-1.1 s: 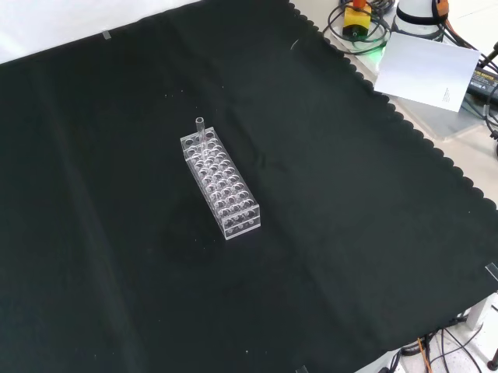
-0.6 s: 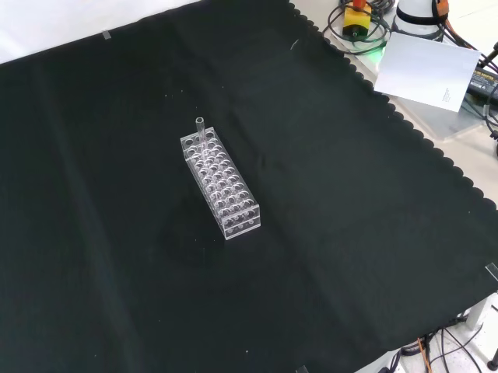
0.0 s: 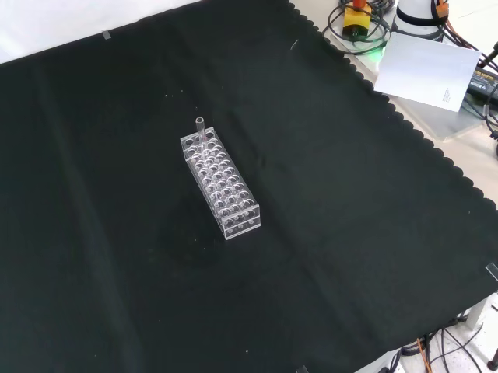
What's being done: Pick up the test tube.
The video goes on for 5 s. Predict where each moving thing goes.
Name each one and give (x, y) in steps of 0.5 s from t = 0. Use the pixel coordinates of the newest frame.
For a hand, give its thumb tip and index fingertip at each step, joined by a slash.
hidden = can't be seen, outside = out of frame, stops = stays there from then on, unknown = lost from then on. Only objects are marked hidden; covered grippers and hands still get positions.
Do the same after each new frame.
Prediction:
white five-fingered robot hand: outside outside (248, 28)/(190, 22) (234, 61)/(180, 61) (228, 86)/(176, 90) (223, 107)/(176, 114) (223, 116)/(181, 125) (222, 122)/(188, 130) (219, 127)/(192, 134) (213, 129)/(199, 130) (210, 123)/(196, 123)

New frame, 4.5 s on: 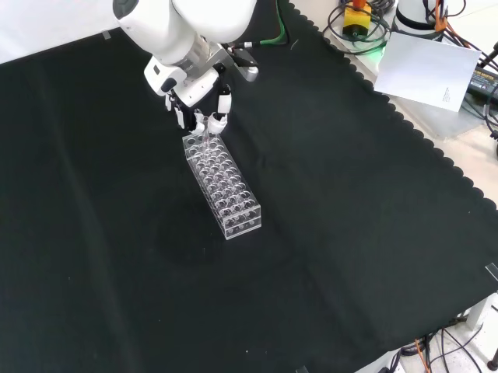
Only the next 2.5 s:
clear test tube: (206, 139) (204, 134) (202, 129) (200, 122) (198, 112) (198, 99)
white five-fingered robot hand: (213, 129)/(199, 130) (210, 123)/(196, 123) (208, 116)/(193, 117) (205, 109)/(190, 110) (205, 96)/(190, 97) (205, 82)/(190, 82)

